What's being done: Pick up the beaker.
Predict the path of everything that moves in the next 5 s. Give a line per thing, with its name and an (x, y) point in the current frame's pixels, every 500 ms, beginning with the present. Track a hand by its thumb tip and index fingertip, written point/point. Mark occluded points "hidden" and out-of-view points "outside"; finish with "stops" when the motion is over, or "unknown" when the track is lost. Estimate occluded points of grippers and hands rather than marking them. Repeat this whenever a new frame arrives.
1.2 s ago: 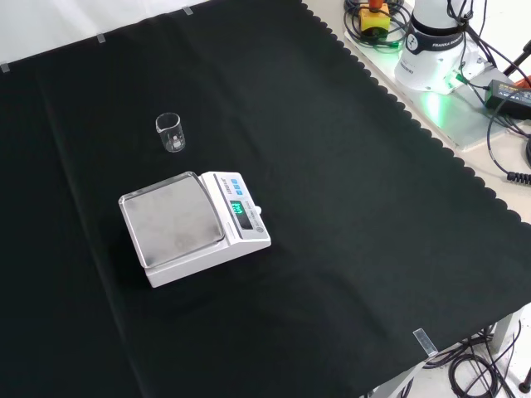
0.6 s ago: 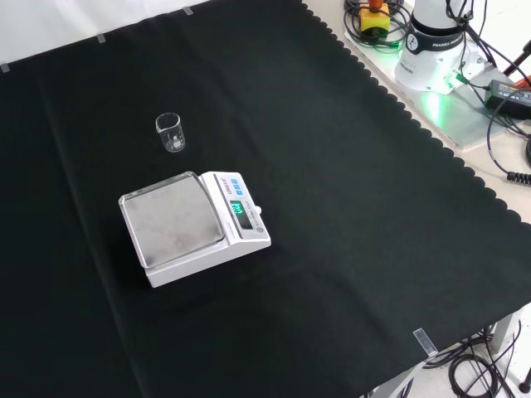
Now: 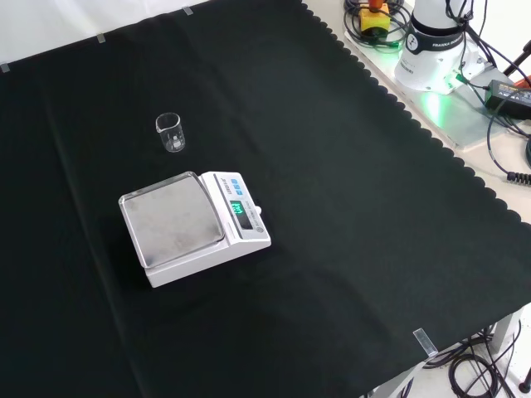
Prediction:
small clear glass beaker: (171, 133) (171, 133) (171, 133) (171, 133) (171, 133) (171, 133) (171, 133) (171, 133) (173, 133) (174, 127) (170, 121)
white robot hand: outside outside outside (197, 46)/(138, 32) (183, 82)/(128, 68) (175, 110)/(125, 99) (179, 125)/(133, 115) (184, 138)/(142, 127) (185, 144)/(148, 134) (184, 136)/(153, 127) (181, 129)/(151, 121)

